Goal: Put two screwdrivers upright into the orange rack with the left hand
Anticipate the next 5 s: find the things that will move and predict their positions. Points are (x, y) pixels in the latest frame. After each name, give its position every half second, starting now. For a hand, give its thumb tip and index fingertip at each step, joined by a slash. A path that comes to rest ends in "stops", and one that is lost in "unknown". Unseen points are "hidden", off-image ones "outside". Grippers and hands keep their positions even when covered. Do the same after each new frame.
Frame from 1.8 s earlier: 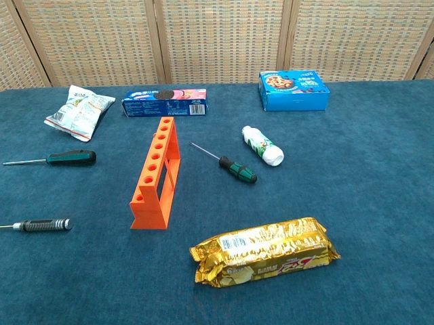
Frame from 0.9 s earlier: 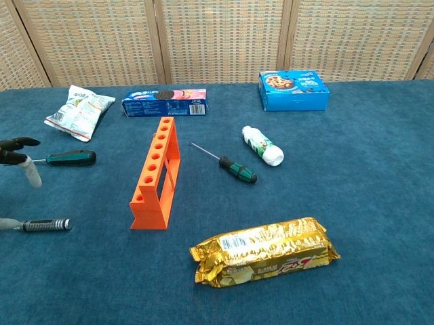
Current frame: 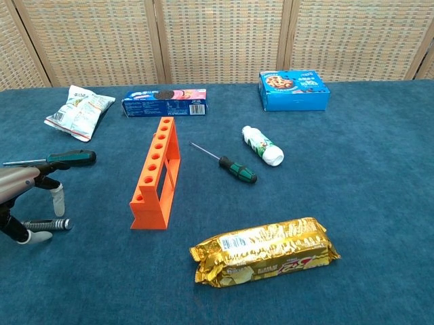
black and silver screwdriver: (38, 225) (38, 225) (38, 227) (43, 167) (58, 109) (117, 71) (132, 87) (134, 97) (138, 102) (142, 107) (148, 114)
left robot hand: (51, 235)/(60, 215) (52, 233)/(58, 218) (53, 235)/(56, 220) (57, 169)/(57, 149) (70, 103)/(65, 80) (121, 51)/(106, 31) (138, 68)/(124, 48) (140, 81)/(131, 64) (144, 86)/(134, 68) (149, 90)/(139, 72) (155, 97)/(145, 79)

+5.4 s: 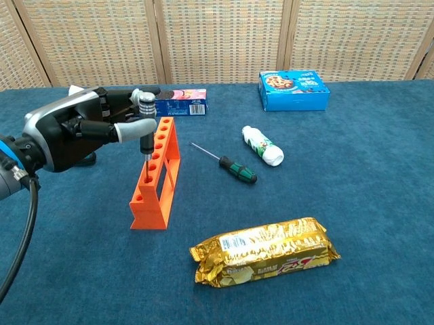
black and silver screwdriver: (147, 137) (148, 156) (148, 161) (149, 165) (149, 165) (149, 165) (149, 165) (149, 165) (145, 166) stops
left robot hand: (155, 125)/(144, 105) (156, 145)/(148, 121) (156, 151)/(153, 125) (154, 155)/(164, 115) (127, 123)/(143, 71) (86, 53)/(145, 96) (128, 72)/(172, 124) (142, 102)/(173, 149) (127, 103)/(153, 152) (109, 103)/(141, 97) (85, 118)/(117, 48)

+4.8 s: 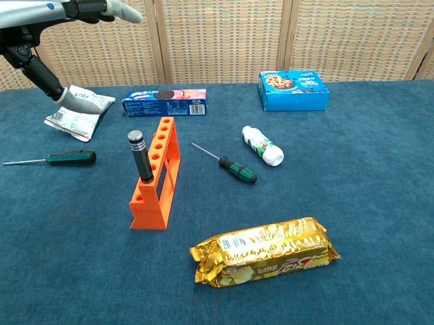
long green and black screwdriver: (60, 159) (60, 159) (60, 159) (60, 159) (60, 159) (60, 158) (70, 123) (69, 61) (104, 42) (135, 51) (141, 55)
left robot hand: (100, 110)/(141, 20) (63, 130)/(81, 91) (67, 148)/(76, 122) (70, 165)/(75, 143) (79, 168)/(83, 149) (82, 165)/(83, 148) (79, 122)/(75, 98) (70, 51)/(60, 22) (99, 9)/(89, 0) (130, 16)/(122, 0) (138, 25)/(128, 9)

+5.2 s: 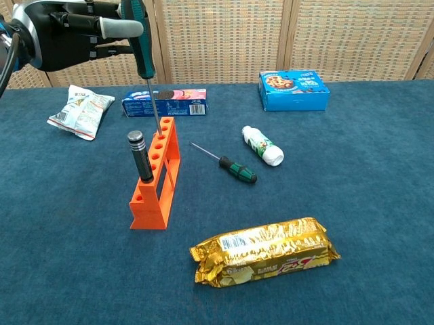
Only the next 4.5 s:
long green and black screwdriver: (144, 57) (146, 59) (149, 80) (155, 109) (156, 118) (157, 122) (159, 123) stops
left robot hand: (142, 28)/(131, 13) (145, 32)/(134, 16) (149, 58)/(138, 40) (154, 91)/(144, 69) (155, 103)/(144, 79) (155, 106)/(145, 83) (154, 103)/(155, 83) (142, 91)/(152, 61) (124, 77)/(133, 31) outside

